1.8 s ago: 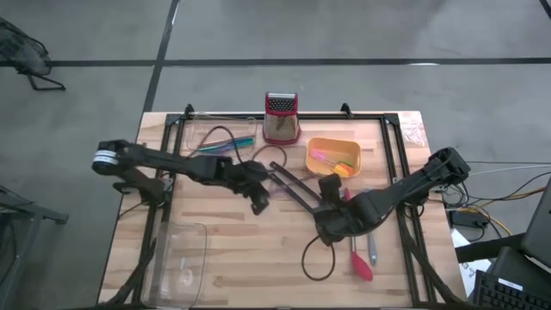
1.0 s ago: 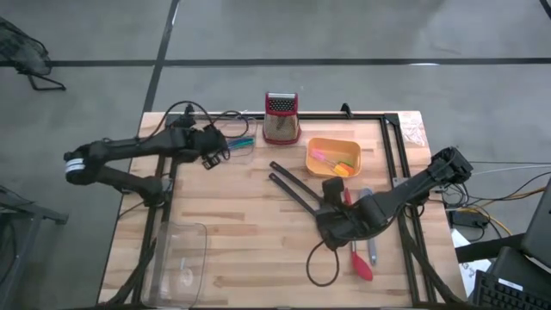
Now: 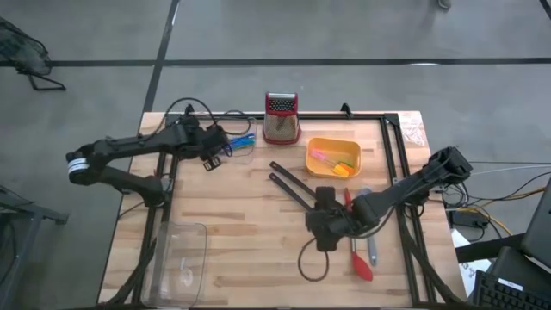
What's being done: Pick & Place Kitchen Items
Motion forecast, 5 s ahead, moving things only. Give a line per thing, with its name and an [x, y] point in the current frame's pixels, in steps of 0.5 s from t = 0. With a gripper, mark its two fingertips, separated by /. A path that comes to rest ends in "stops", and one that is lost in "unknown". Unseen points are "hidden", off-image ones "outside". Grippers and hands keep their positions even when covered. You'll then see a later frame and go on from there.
black slotted spoon: [308, 208] [308, 208] [308, 208] [299, 209] [282, 217] [271, 219] [259, 220] [248, 222] [196, 234] [168, 242] [153, 254]
black solid spoon: [311, 191] [311, 191] [311, 191] [311, 181] stops
robot's left gripper: [204, 136]/[209, 144] [232, 164]/[234, 174] [241, 189]/[239, 200] [246, 196]/[245, 208] [258, 206]/[260, 214] [264, 224]/[266, 229] [259, 228]/[259, 228] [230, 232]/[231, 232] [178, 243]/[178, 244] [143, 248]/[144, 249] [128, 258]/[129, 260]
robot's right gripper: [309, 221]/[309, 212] [305, 209]/[307, 200] [305, 212]/[307, 204] [302, 212]/[302, 209] [290, 215]/[289, 211] [287, 209]/[287, 206] [288, 209]/[287, 204] [288, 216]/[285, 208] [287, 219]/[284, 210] [286, 217]/[283, 209] [282, 215]/[280, 210]

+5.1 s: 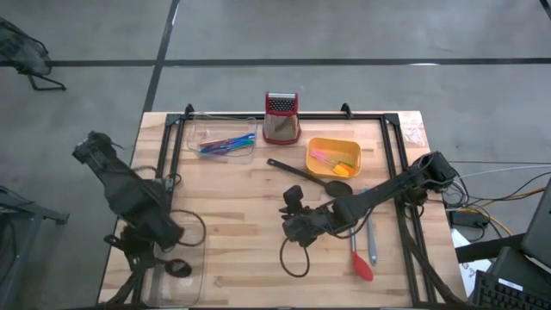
black slotted spoon: [151, 257] [160, 269] [163, 263] [169, 259] [175, 257] stops
black solid spoon: [313, 178] [313, 178] [313, 178] [313, 178] [313, 178] [313, 178] [313, 178] [312, 178] [312, 177] [312, 177] [307, 193]
orange plastic tub: [333, 158] [333, 158] [333, 158] [333, 158] [333, 158] [333, 158] [333, 158] [334, 154] [335, 145] [336, 136] [336, 134]
robot's left gripper: [130, 259]/[130, 261] [138, 264]/[139, 267] [138, 255]/[143, 265] [128, 255]/[137, 269] [122, 254]/[131, 267] [165, 231]/[171, 244] [224, 195]/[231, 209] [228, 187]/[236, 201] [228, 186]/[236, 200] [229, 188]/[237, 201] [231, 193]/[239, 207]
robot's right gripper: [282, 215]/[280, 210] [281, 214]/[280, 211] [280, 214]/[279, 211] [280, 215]/[279, 210] [280, 214]/[280, 212] [304, 212]/[303, 207] [294, 196]/[294, 188] [292, 178]/[292, 171] [290, 178]/[291, 170] [292, 178]/[292, 175] [288, 196]/[288, 192]

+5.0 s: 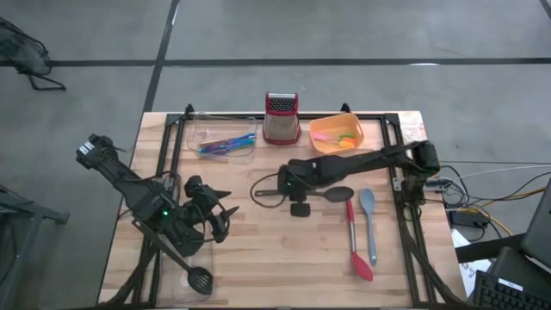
black solid spoon: [307, 193] [301, 194] [293, 195] [289, 194] [289, 195] [289, 195] [283, 185] [279, 180] [278, 187] [278, 195] [280, 195]
robot's left gripper: [231, 193]/[239, 207] [238, 205]/[246, 215] [244, 207]/[252, 216] [253, 219]/[258, 226] [255, 225]/[256, 226] [251, 225]/[252, 226] [251, 216]/[252, 217] [242, 209]/[243, 210] [246, 215]/[246, 216] stops
robot's right gripper: [288, 196]/[288, 192] [284, 198]/[283, 195] [277, 207]/[275, 205] [272, 206]/[271, 204] [271, 209]/[269, 207] [270, 212]/[268, 207] [278, 200]/[276, 193] [288, 208]/[288, 197] [277, 203]/[275, 191] [279, 206]/[275, 192] [277, 201]/[276, 196]

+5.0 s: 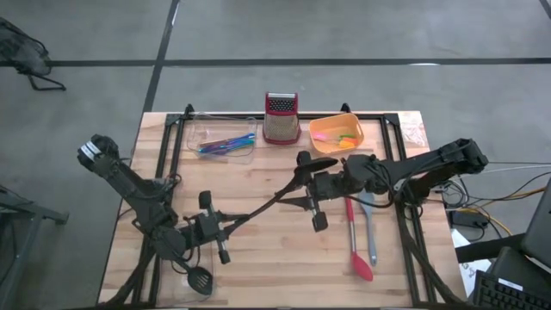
black solid spoon: [280, 195] [287, 195] [282, 197] [280, 197] [277, 195] [274, 192] [250, 199] [216, 235] [207, 250] [209, 247] [208, 243]
robot's left gripper: [248, 214]/[249, 216] [248, 209]/[251, 216] [260, 192]/[264, 203] [266, 186]/[271, 203] [273, 184]/[276, 198] [276, 191]/[277, 193] [253, 199]/[253, 200] [219, 222]/[220, 223] [212, 247]/[212, 248] [214, 244]/[215, 245] [212, 237]/[213, 238]
robot's right gripper: [277, 201]/[276, 196] [276, 201]/[276, 200] [273, 204]/[273, 203] [273, 205]/[273, 204] [270, 202]/[270, 202] [270, 201]/[270, 200] [278, 210]/[276, 200] [286, 215]/[284, 202] [287, 214]/[285, 203] [274, 210]/[273, 200] [273, 209]/[272, 202]

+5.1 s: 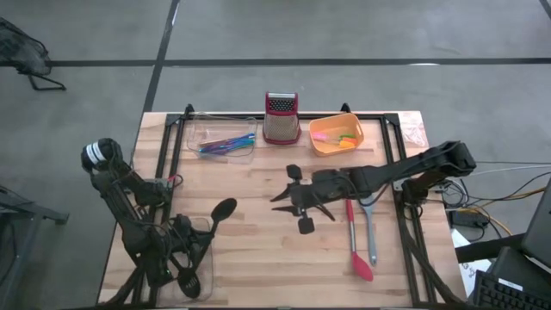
red spoon with metal shaft: [354, 236] [354, 236] [354, 236] [354, 236] [354, 236] [352, 237] [354, 233] [339, 230] [313, 222] [298, 214] [287, 212]
grey-blue silicone spoon: [369, 224] [369, 224] [369, 224] [369, 224] [369, 224] [369, 224] [370, 215] [370, 209] stops
robot's left gripper: [212, 237]/[213, 238] [209, 237]/[212, 241] [210, 235]/[213, 240] [213, 220]/[215, 226] [226, 212]/[230, 223] [233, 209]/[237, 220] [233, 208]/[238, 219] [242, 216]/[245, 228] [246, 217]/[248, 230] [265, 205]/[267, 218] [273, 195]/[275, 208]
robot's right gripper: [272, 208]/[271, 202] [272, 207]/[272, 203] [274, 208]/[273, 204] [301, 222]/[300, 216] [337, 227]/[342, 219] [347, 230]/[354, 223] [348, 229]/[351, 225] [329, 232]/[329, 229] [291, 230]/[291, 227] [278, 219]/[278, 215] [276, 211]/[275, 208]

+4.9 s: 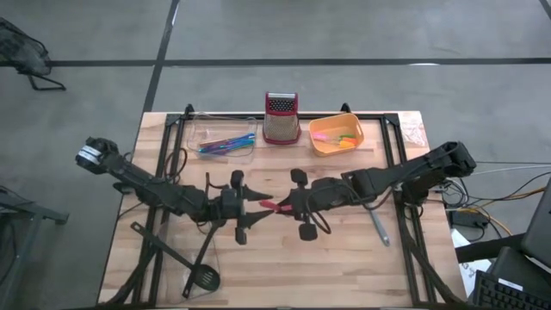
red spoon with metal shaft: [288, 211] [282, 214] [275, 217] [241, 224] [207, 232] [193, 237] [190, 243] stops
robot's left gripper: [272, 195]/[274, 209] [274, 204]/[275, 208] [269, 203]/[269, 207] [243, 196]/[243, 198] [214, 204]/[215, 206] [200, 208]/[202, 209] [199, 215]/[203, 217] [196, 218]/[201, 220] [221, 206]/[223, 209] [254, 210]/[255, 216] [270, 221]/[271, 228]
robot's right gripper: [276, 213]/[276, 209] [276, 214]/[275, 211] [277, 219]/[275, 210] [284, 222]/[280, 207] [287, 224]/[283, 207] [290, 224]/[286, 208] [290, 223]/[286, 210] [292, 225]/[288, 209] [319, 222]/[320, 207] [350, 212]/[355, 201] [363, 211]/[370, 199]

